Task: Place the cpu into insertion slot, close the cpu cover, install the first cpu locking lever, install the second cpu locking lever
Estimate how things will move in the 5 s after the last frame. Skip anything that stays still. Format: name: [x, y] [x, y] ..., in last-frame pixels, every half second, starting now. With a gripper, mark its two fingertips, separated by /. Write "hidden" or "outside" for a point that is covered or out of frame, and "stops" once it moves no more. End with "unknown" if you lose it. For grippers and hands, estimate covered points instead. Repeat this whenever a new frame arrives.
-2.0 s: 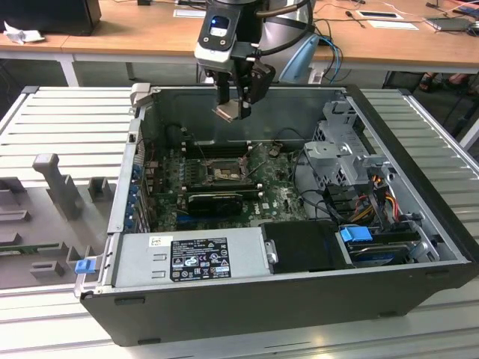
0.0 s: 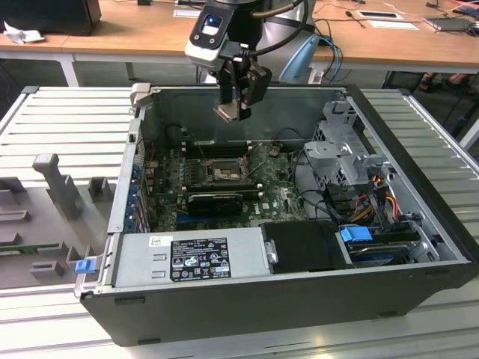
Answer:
gripper: [245, 121]/[231, 108] [245, 121]/[231, 108] [245, 122]/[232, 108] [245, 122]/[232, 108] [245, 122]/[232, 108] [244, 122]/[233, 108] [244, 123]/[234, 108] [244, 123]/[235, 109] [244, 125]/[235, 110] [243, 127]/[234, 113] [243, 131]/[234, 116]

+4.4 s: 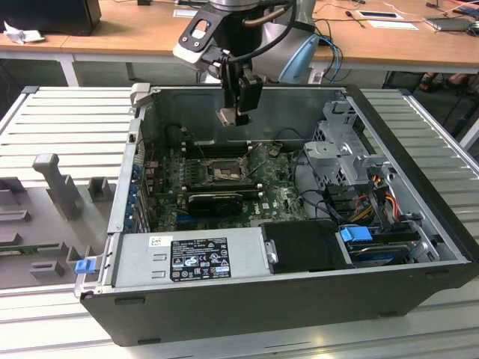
silver cpu chip: [231, 116] [231, 119] [231, 121] [231, 123] [231, 126] [231, 130] [230, 134] [230, 138] [230, 142] [230, 146] [229, 150]
gripper: [243, 127]/[234, 112] [243, 130]/[234, 115] [243, 133]/[234, 118] [242, 134]/[234, 119] [242, 135]/[234, 121] [241, 140]/[234, 125] [240, 145]/[235, 130] [239, 149]/[235, 134] [239, 152]/[235, 136] [238, 156]/[235, 140] [237, 160]/[234, 145]

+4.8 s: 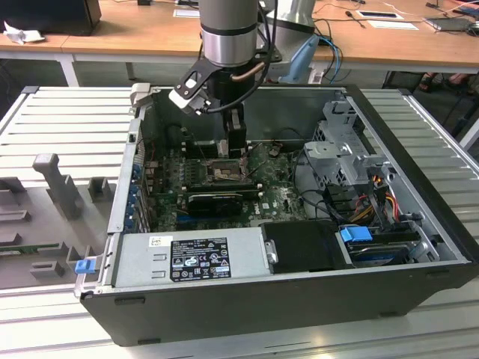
silver cpu chip: [230, 148] [229, 152] [228, 156] [228, 160] [227, 163] [227, 165] [226, 167] stops
gripper: [237, 159]/[234, 143] [236, 163]/[234, 147] [236, 168]/[234, 152] [234, 170]/[232, 155] [233, 174]/[230, 159] [232, 177]/[230, 161] [231, 178]/[230, 163] stops

